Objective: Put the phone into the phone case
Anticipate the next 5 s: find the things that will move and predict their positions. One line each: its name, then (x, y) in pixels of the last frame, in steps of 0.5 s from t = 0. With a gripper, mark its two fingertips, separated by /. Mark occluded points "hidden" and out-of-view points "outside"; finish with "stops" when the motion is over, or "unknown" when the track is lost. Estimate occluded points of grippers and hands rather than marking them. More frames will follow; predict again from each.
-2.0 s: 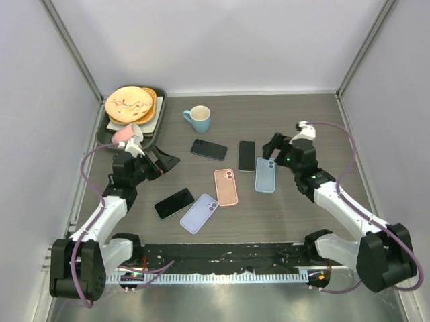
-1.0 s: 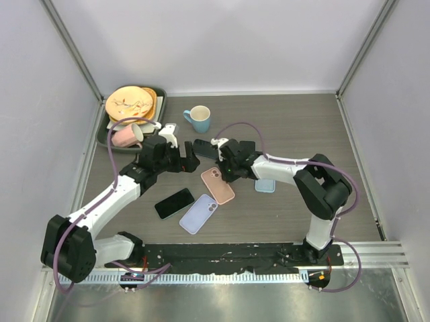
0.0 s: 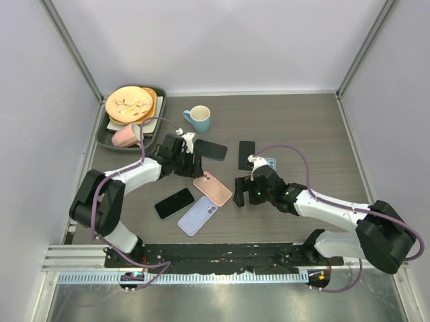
pink phone case: (213, 188) (214, 189) (214, 183) (202, 173) (195, 170) stops
lavender phone case: (198, 216) (198, 216) (198, 216) (198, 216) (199, 217) (201, 218) (214, 211) (219, 214) (219, 215) (227, 212) (236, 210)
robot's left gripper: (191, 172)/(203, 174) (198, 174)/(202, 175) (202, 175)/(202, 175) (177, 166)/(177, 165) (169, 167)/(183, 165) (168, 166)/(183, 164) (178, 172)/(191, 171) (196, 172)/(208, 176) (227, 182)/(235, 190) (228, 194)/(234, 202) (231, 197)/(232, 198)
robot's right gripper: (234, 198)/(254, 193) (234, 192)/(254, 188) (233, 187)/(253, 184) (223, 191)/(241, 185) (213, 204)/(224, 198) (216, 205)/(216, 205) (233, 199)/(234, 198) (234, 198)/(247, 190) (261, 172)/(281, 171) stops

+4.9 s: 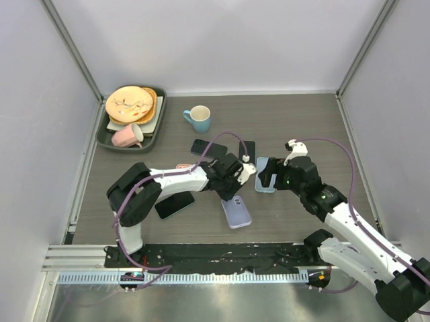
lavender phone case: (236, 210) (237, 208) (235, 210) (235, 210) (236, 212) (236, 215) (236, 219) stops
robot's left gripper: (231, 197)/(232, 198) (224, 196)/(224, 196) (213, 207)/(214, 207) (208, 204)/(222, 205) (212, 207)/(219, 208) (218, 211)/(218, 211) (204, 217)/(223, 216) (199, 191)/(217, 188) (160, 187)/(174, 177) (152, 201)/(167, 190) (150, 211)/(164, 200)
robot's right gripper: (260, 174)/(279, 174) (261, 174)/(279, 174) (257, 175)/(275, 175) (253, 176)/(271, 175) (252, 176)/(269, 176) (252, 176)/(269, 175) (250, 175)/(269, 175) (247, 176)/(264, 175) (240, 186)/(257, 185) (225, 187)/(242, 184) (209, 188)/(224, 184)

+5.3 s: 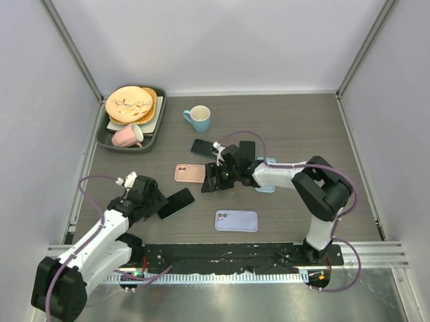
black phone: (175, 203) (187, 197) (202, 190) (207, 194) (210, 189) (211, 189) (210, 182) (205, 161) (208, 155) (210, 157) (210, 159)
robot's left gripper: (153, 211)/(165, 201) (167, 199)/(176, 192) (184, 186)/(194, 182) (187, 191)/(196, 188) (196, 187)/(203, 184) (204, 186)/(205, 186) (202, 180)/(203, 180) (194, 159)/(194, 159) (197, 153)/(197, 152) (198, 155)/(198, 155) (198, 158)/(198, 157)
robot's right gripper: (202, 191)/(214, 188) (200, 191)/(209, 190) (211, 189)/(221, 189) (215, 189)/(225, 189) (218, 189)/(227, 189) (216, 187)/(223, 187) (217, 177)/(231, 176) (231, 168)/(242, 169) (228, 161)/(232, 163) (224, 162)/(225, 163) (221, 163)/(221, 163)

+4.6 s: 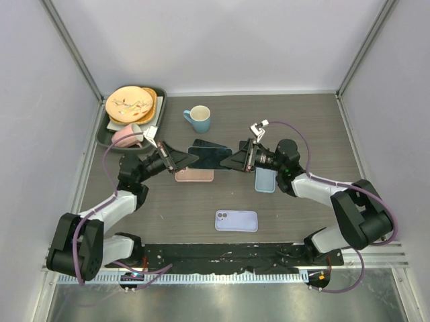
pink phone case: (195, 172) (195, 172) (195, 172) (195, 172) (195, 172) (195, 172) (202, 176) (215, 188) (217, 193) stops
black phone: (210, 158) (210, 160) (222, 162) (233, 164) (235, 166) (237, 167) (235, 167) (233, 165) (233, 167) (234, 169) (232, 174)
robot's left gripper: (198, 157)/(198, 156) (198, 159)/(198, 157) (185, 162)/(194, 159) (159, 175)/(173, 169) (163, 174)/(175, 171) (174, 175)/(177, 174) (182, 176)/(183, 176) (196, 188)/(196, 188) (192, 195)/(205, 193) (194, 185)/(207, 184) (185, 174)/(200, 174)
robot's right gripper: (221, 163)/(222, 164) (221, 164)/(221, 164) (226, 170)/(227, 170) (242, 167)/(243, 168) (244, 170)/(245, 170) (244, 171)/(245, 171) (242, 171)/(243, 171) (241, 169)/(242, 169) (241, 171)/(242, 171) (241, 172)/(242, 172) (240, 177)/(241, 177)

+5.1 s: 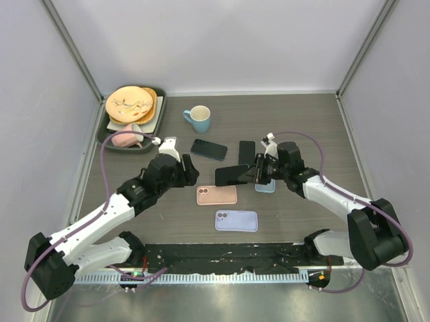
black phone: (232, 175) (220, 186) (215, 188) (215, 190) stops
robot's left gripper: (184, 173)/(198, 172) (183, 176)/(197, 176) (181, 179)/(195, 180) (181, 181)/(194, 181) (181, 181)/(194, 181) (181, 182)/(195, 182) (183, 183)/(196, 183) (201, 185)/(206, 185) (214, 190)/(215, 190) stops
robot's right gripper: (239, 179)/(240, 179) (228, 188)/(229, 188) (222, 190)/(223, 190) (222, 190)/(223, 191) (223, 193)/(224, 193) (223, 194)/(224, 194) (222, 194)/(223, 195) (222, 194)/(223, 195) (223, 194)/(224, 195) (223, 196)/(228, 197) (221, 196)/(231, 196)

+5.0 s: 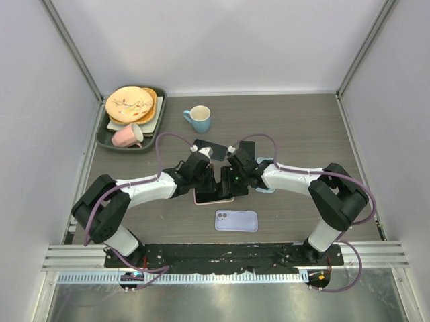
robot's right gripper: (221, 196)/(232, 195) (225, 195)/(236, 193) (241, 192)/(255, 191) (236, 197)/(246, 199) (232, 197)/(235, 198) (232, 198)/(234, 199) (232, 199)/(234, 200) (231, 198)/(234, 197) (235, 191)/(243, 191) (229, 188)/(233, 190) (228, 185)/(231, 187)

